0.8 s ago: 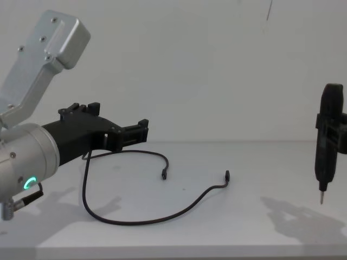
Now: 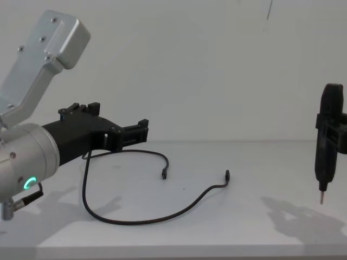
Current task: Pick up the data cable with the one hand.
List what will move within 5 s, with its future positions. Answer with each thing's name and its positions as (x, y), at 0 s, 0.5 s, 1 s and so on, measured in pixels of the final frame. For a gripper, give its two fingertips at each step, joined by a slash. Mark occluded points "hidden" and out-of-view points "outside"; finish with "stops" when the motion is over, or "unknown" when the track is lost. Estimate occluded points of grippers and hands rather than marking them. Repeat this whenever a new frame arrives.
black data cable: (142, 185) (142, 185) (142, 185) (142, 185) (142, 185) (142, 185) (142, 185) (142, 185) (142, 185) (142, 184) (137, 179)
left gripper: (95, 109)/(144, 129) (119, 123)/(166, 142) (144, 138)/(188, 156) (163, 149)/(206, 167) (175, 155)/(217, 174) (185, 169)/(228, 187) (184, 177)/(226, 191) (190, 184)/(224, 194) (197, 187)/(219, 193) (203, 188)/(213, 192) (194, 177)/(199, 180)

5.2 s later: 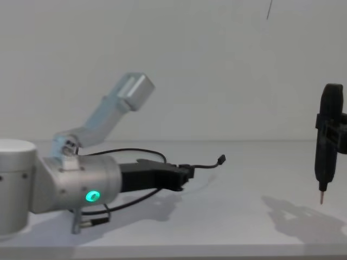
black data cable: (133, 176) (120, 167) (122, 162) (126, 161) (132, 164) (134, 165) stops
black voltage tester pen: (328, 137) (328, 137) (328, 137) (328, 137) (328, 136) (322, 102) (317, 70) (309, 64) (300, 73) (292, 82) (289, 87)
left gripper: (187, 170)/(191, 172) (162, 160)/(166, 164) (156, 154)/(158, 157) (158, 154)/(160, 157) (166, 158)/(168, 162) (169, 160)/(171, 163) stops
right gripper: (320, 121)/(335, 122) (320, 121)/(335, 122) (320, 121)/(335, 122) (320, 121)/(334, 122) (319, 120)/(334, 121) (316, 85)/(328, 87) (314, 52)/(323, 55) (307, 47)/(316, 50) (299, 55)/(307, 59) (291, 65)/(299, 67) (289, 70)/(296, 73)

